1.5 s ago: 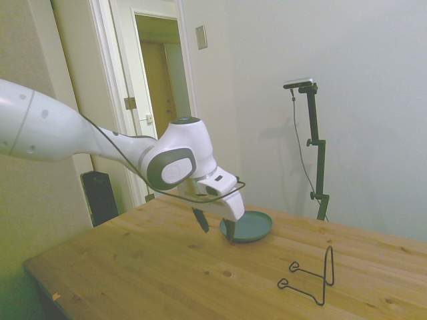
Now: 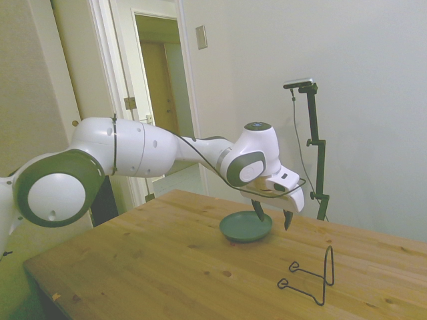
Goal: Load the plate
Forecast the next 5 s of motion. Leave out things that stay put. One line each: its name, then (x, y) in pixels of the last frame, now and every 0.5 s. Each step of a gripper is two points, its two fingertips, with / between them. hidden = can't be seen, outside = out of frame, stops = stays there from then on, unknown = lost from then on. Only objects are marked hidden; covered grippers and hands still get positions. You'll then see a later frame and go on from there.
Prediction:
dark green plate: (246, 226) (246, 226) (246, 226) (246, 226) (245, 226) (245, 226) (245, 226) (244, 225) (242, 224) (241, 209) (249, 196)
gripper: (285, 226)/(263, 217) (282, 228)/(262, 216) (280, 232)/(261, 219) (276, 233)/(258, 219) (271, 232)/(254, 217) (270, 232)/(254, 217) (267, 234)/(256, 223) (263, 233)/(260, 229) (261, 229)/(261, 229) (263, 207)/(263, 207) (273, 184)/(273, 184)

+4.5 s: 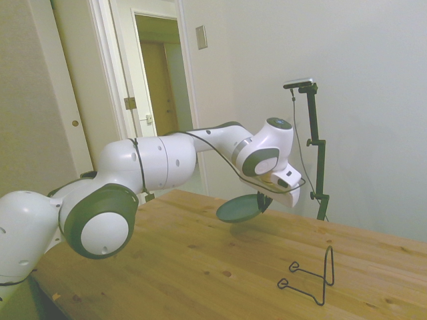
dark green plate: (241, 209) (249, 196) (265, 204) (284, 215) (296, 222) (301, 223) (309, 230) (314, 237) (320, 245) stops
gripper: (263, 207)/(263, 207) (273, 184)/(273, 184) (287, 187)/(287, 187) (301, 192)/(301, 192) (315, 195)/(315, 195) (311, 185)/(311, 185) (325, 196)/(325, 196) (337, 196)/(337, 196) (332, 206)/(332, 206) (332, 209)/(332, 209) (325, 209)/(325, 209)

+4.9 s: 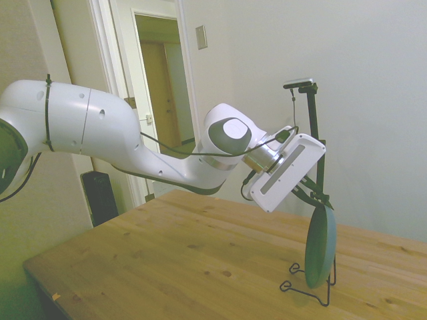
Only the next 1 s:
dark green plate: (320, 247) (319, 249) (318, 256)

